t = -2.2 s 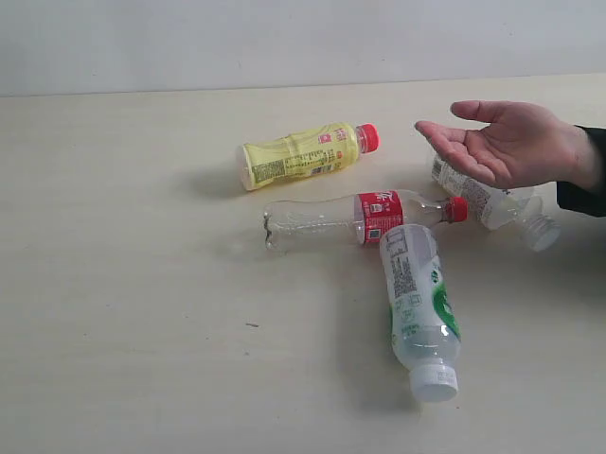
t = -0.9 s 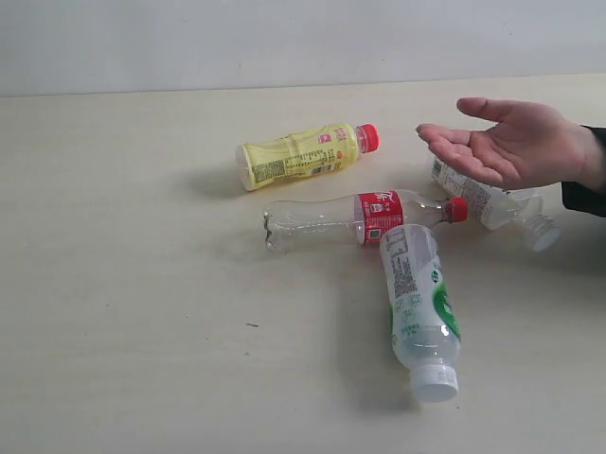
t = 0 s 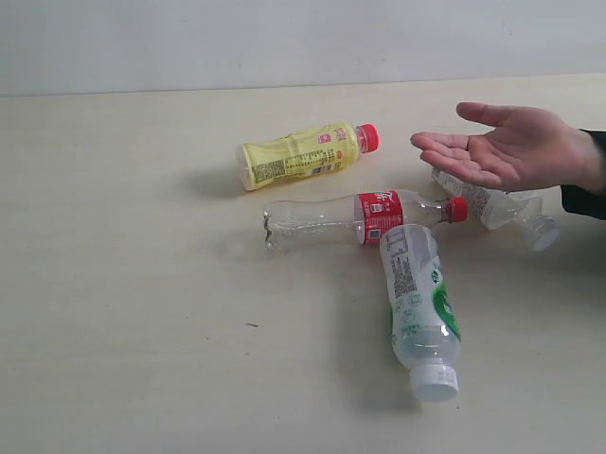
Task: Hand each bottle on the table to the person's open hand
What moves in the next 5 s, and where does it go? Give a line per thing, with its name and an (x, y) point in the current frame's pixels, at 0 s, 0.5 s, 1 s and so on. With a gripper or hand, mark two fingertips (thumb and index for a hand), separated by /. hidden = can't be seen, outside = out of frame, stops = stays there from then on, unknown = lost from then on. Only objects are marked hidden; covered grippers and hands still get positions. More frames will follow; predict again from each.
bottle with white and green label: (420, 307) (420, 307) (420, 307) (420, 307) (420, 308) (417, 308) (402, 314) (415, 306) (476, 223) (498, 105) (490, 119)
person's hand: (457, 109)/(412, 139) (454, 117)/(412, 139) stops
robot's left gripper: outside outside (122, 224)/(123, 224) (335, 274)/(336, 274) (373, 284)/(456, 321) (381, 283)/(472, 313) (386, 300)/(446, 322) (364, 308)/(426, 339) (475, 213)/(564, 233) (480, 110)/(558, 91) (459, 146)/(523, 128)

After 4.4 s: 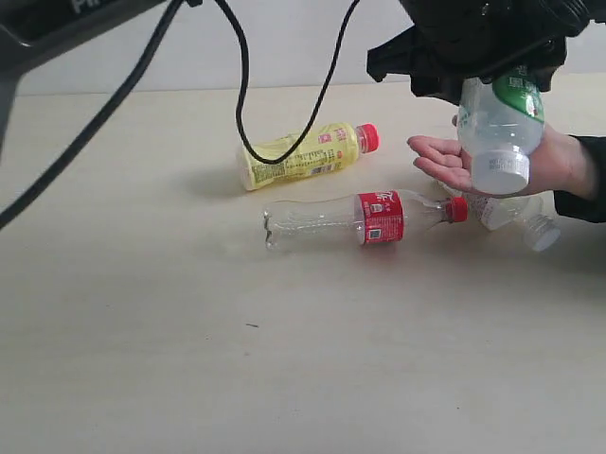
bottle with white and green label: (500, 102) (491, 116) (483, 131) (483, 135) (489, 135) (496, 134) (505, 131) hidden hidden hidden hidden
person's hand: (453, 120)/(408, 141) (454, 121)/(413, 144) (456, 121)/(418, 146) (458, 121)/(418, 145) (458, 122)/(418, 140) (457, 123)/(418, 134) (463, 121)/(425, 131) outside outside (486, 138)/(464, 142) (479, 140)/(456, 149)
robot's left gripper: (474, 102)/(556, 88) (457, 147)/(521, 129) (465, 141)/(528, 121) (464, 142)/(530, 121) (451, 147)/(543, 122) (433, 105)/(521, 105) (417, 113)/(418, 113) (394, 179)/(394, 179) (420, 169)/(421, 169) (436, 143)/(437, 144) (440, 146)/(440, 147)

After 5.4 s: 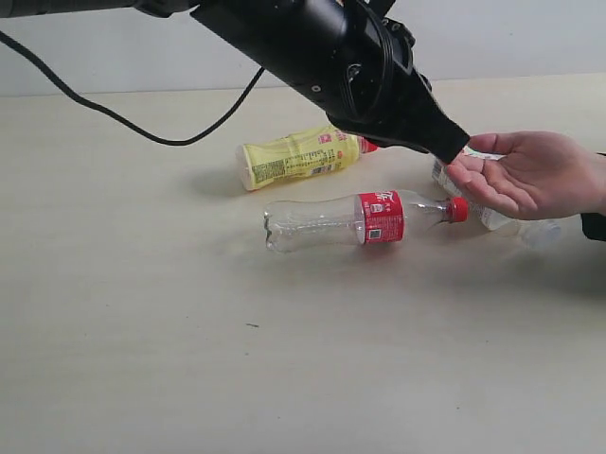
clear cola bottle with red label: (361, 219) (361, 219) (361, 219) (361, 219) (361, 219) (359, 219) (356, 184) (359, 123) (461, 104) (550, 136) (545, 164)
person's hand: (469, 143)/(445, 159) (476, 155)/(444, 166) (479, 158)/(446, 170) (477, 161)/(444, 175) (476, 163)/(442, 178) (476, 166)/(444, 182) (479, 167)/(447, 185) (479, 166)/(446, 186) (479, 165)/(444, 185) (480, 164)/(446, 184) (485, 162)/(454, 182)
robot's left gripper: (440, 147)/(440, 148) (409, 142)/(409, 143) (331, 147)/(355, 218) (325, 164)/(343, 236) (323, 197)/(336, 264) (326, 212)/(333, 251) (317, 212)/(329, 241) (314, 125)/(352, 140) (393, 159)/(450, 159) (568, 177)/outside (537, 208)/(593, 188)

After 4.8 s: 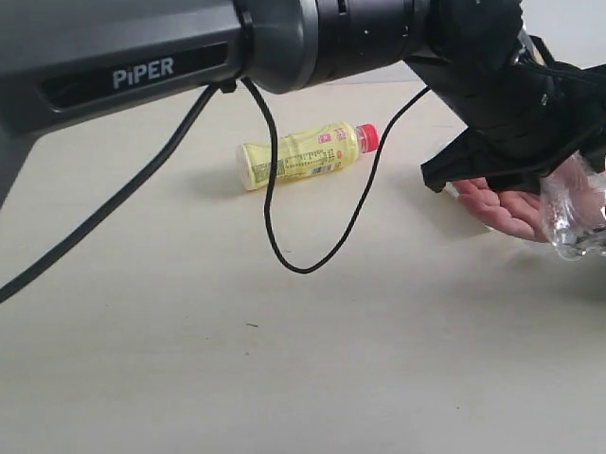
clear cola bottle with red label: (556, 153) (529, 180) (526, 177) (523, 174) (521, 172) hidden hidden hidden hidden hidden hidden
person's hand: (483, 162)/(452, 180) (488, 163)/(456, 184) (488, 156)/(455, 179) (488, 150)/(453, 174) (488, 147)/(453, 170) outside outside outside outside (486, 166)/(459, 183) (488, 166)/(457, 183)
robot's left gripper: (556, 192)/outside (524, 213)/(579, 195) (510, 231)/(564, 215) (490, 231)/(599, 204) (428, 172)/(542, 160) (404, 135)/(436, 144) (320, 121)/(320, 121) (213, 91)/(213, 92) (229, 53)/(230, 53) (266, 89)/(266, 89) (285, 78)/(305, 103)

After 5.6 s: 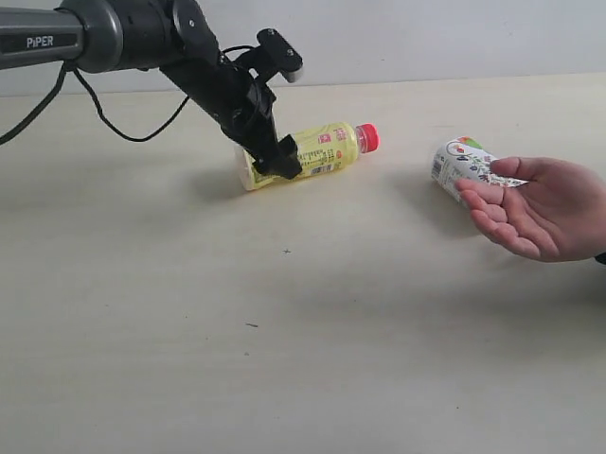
yellow bottle with red cap: (306, 155) (305, 156) (304, 158) (302, 126) (336, 108) (448, 126) (507, 169) (515, 188) (528, 186) (551, 183) hidden
person's hand: (490, 166)/(455, 183) (488, 165)/(454, 183) (487, 166)/(454, 186) (485, 168)/(450, 188) (482, 168)/(443, 189) (479, 165)/(439, 186) (484, 166)/(445, 187) (495, 162)/(458, 183) (509, 152)/(472, 174) (530, 138)/(493, 163) outside
robot's left gripper: (274, 128)/(301, 173) (274, 151)/(297, 194) (277, 160)/(293, 189) (275, 138)/(298, 163) (293, 115)/(338, 130) (442, 140)/(528, 132) (479, 208)/(553, 184) (481, 220)/(563, 198) (475, 222)/(581, 199) (455, 160)/(574, 143) (374, 104)/(389, 111)

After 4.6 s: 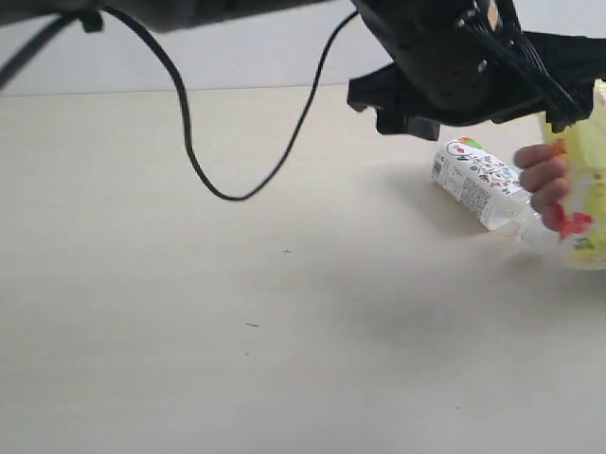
person's hand: (559, 128)/(516, 157) outside outside (529, 141)/(509, 170) (500, 176)/(466, 213) (500, 183)/(462, 209) (504, 185)/(465, 213) (508, 186)/(472, 218) (513, 194)/(479, 229) (508, 194)/(475, 228) (507, 195)/(472, 229)
robot's left gripper: (445, 135)/(568, 126) (354, 100)/(357, 101) (268, 142)/(269, 142) (211, 181)/(211, 181) (156, 218)/(157, 218) (155, 227)/(156, 227) stops
robot's right gripper: outside outside outside outside outside outside outside outside outside (515, 85)/(521, 83) (450, 163)/(503, 148)

